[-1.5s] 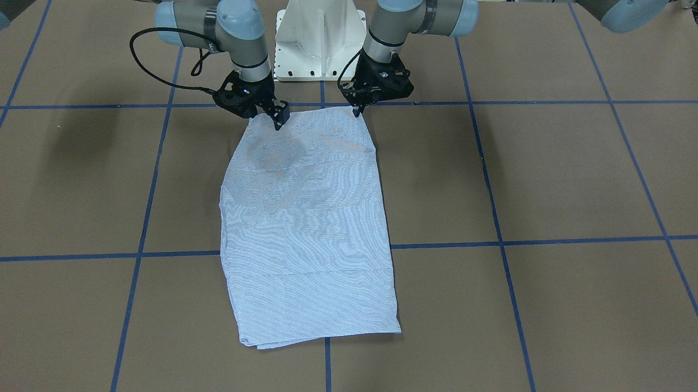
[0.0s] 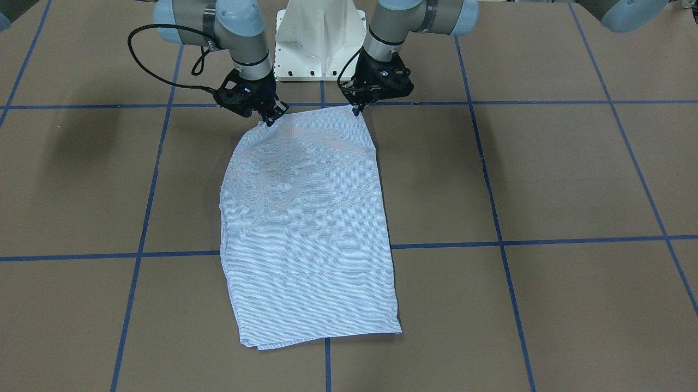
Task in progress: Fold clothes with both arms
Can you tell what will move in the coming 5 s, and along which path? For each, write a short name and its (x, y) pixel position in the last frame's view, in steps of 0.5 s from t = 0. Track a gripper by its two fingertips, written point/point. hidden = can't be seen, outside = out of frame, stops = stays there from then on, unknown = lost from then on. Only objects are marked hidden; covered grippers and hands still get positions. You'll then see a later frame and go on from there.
light blue striped garment: (308, 228) (311, 186) (315, 143) (316, 128) (318, 120) (319, 125) (321, 138) (323, 149) (320, 162) (316, 175) (315, 181)
robot's left gripper: (358, 111)/(357, 111) (367, 87)/(367, 87) (369, 42)/(369, 42) outside (376, 19)/(375, 19) (373, 66)/(373, 66) (380, 109)/(380, 109) (384, 141)/(384, 141) (388, 157)/(388, 158) (385, 171)/(385, 171) (397, 175)/(380, 178)
robot's right gripper: (272, 122)/(270, 121) (272, 94)/(271, 93) (278, 44)/(277, 43) (276, 3)/(275, 2) (273, 41)/(271, 40) (278, 82)/(277, 82) (286, 119)/(284, 118) (291, 143)/(290, 142) (285, 162)/(284, 161) (281, 170)/(280, 169) (281, 181)/(266, 173)

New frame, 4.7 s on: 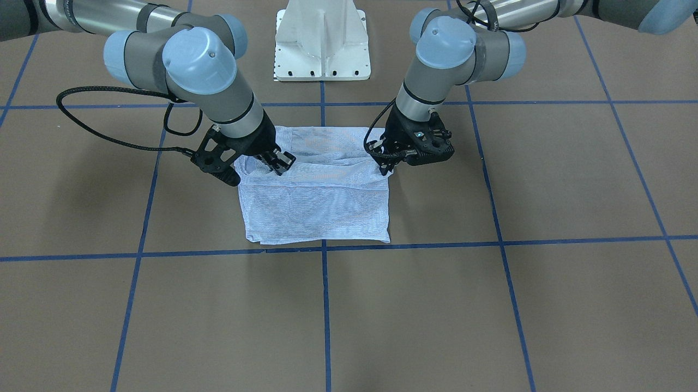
robot's left gripper: (384, 172)/(384, 172) (408, 178)/(383, 182) (443, 177)/(406, 182) (532, 181)/(487, 178) (685, 188)/(629, 179) outside outside outside outside outside outside
robot's right gripper: (281, 172)/(279, 171) (281, 187)/(256, 172) (301, 173)/(264, 160) (260, 178)/(216, 173) (102, 189)/(44, 195) outside outside outside stops

